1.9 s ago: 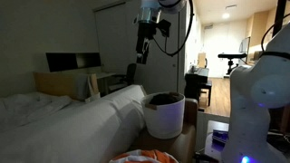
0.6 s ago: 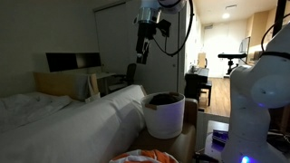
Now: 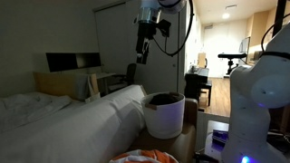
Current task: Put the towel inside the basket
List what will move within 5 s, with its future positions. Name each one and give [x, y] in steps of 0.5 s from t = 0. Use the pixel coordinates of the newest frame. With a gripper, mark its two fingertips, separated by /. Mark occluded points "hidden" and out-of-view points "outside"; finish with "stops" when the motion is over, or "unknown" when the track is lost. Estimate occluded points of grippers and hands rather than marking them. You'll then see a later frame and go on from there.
gripper: [144, 64]/[139, 64] [144, 64]/[139, 64] [137, 56]/[131, 55] [129, 60]/[120, 60] [129, 79]/[118, 82] [134, 97]/[122, 102] [140, 111]/[129, 118] [143, 117]/[133, 126] [142, 119]/[132, 128] [138, 128]/[128, 138] [135, 144]/[127, 156]

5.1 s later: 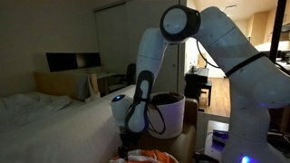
orange and white striped towel: [144, 158] [144, 158] [144, 158] [144, 158] [144, 158] [144, 158] [145, 158] [144, 159] [143, 159] [139, 156] [131, 149]
gripper: [135, 147]/[127, 159] [136, 156]/outside [136, 160]/outside outside outside outside outside outside outside [128, 155]/[125, 158] [125, 134]/[122, 137]

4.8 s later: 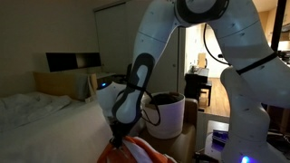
orange and white striped towel: [133, 153] [129, 144] [129, 138] [128, 137] [127, 135] [121, 127] [115, 117] [112, 106] [121, 91] [123, 78] [122, 75]
gripper: [126, 143]/[124, 146] [123, 122]/[120, 125] [123, 109]/[121, 112] [124, 112]/[121, 114] [121, 103]/[118, 106] [115, 88]/[113, 90] [111, 67]/[108, 69] [112, 45]/[109, 47] [118, 23]/[115, 24] [123, 8]/[120, 9] [121, 0]/[118, 1]

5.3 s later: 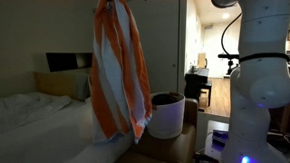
orange and white striped towel: [121, 74] [122, 64] [135, 55] [149, 50] [156, 49] [166, 49] [169, 51] [170, 55] [170, 59] [169, 64] [168, 67]
gripper: [119, 4]/[116, 6] outside outside outside outside outside outside outside [173, 5]/[171, 7] [169, 13]/[167, 15] [166, 17]/[164, 19]

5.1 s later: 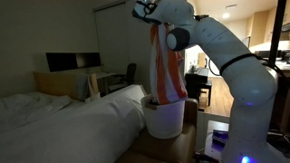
orange and white striped towel: [168, 67] [167, 68] [160, 74] [156, 80] [155, 82] [155, 84] [154, 86] [155, 89] [156, 91] [157, 92] [158, 93]
gripper: [166, 17]/[164, 19] [165, 18]/[163, 19] [157, 34]/[155, 35] [155, 46]/[153, 47] [155, 50]/[153, 51] [155, 55]/[153, 56] [156, 59]/[154, 60] [157, 66]/[156, 67] [161, 72]/[158, 75] [164, 72]/[157, 78] [164, 72]/[157, 78]

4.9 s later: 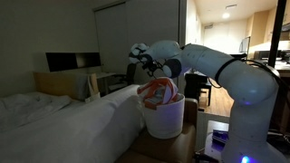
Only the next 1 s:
gripper: [164, 72]/[157, 78] [163, 71]/[156, 77] [160, 67]/[153, 73]

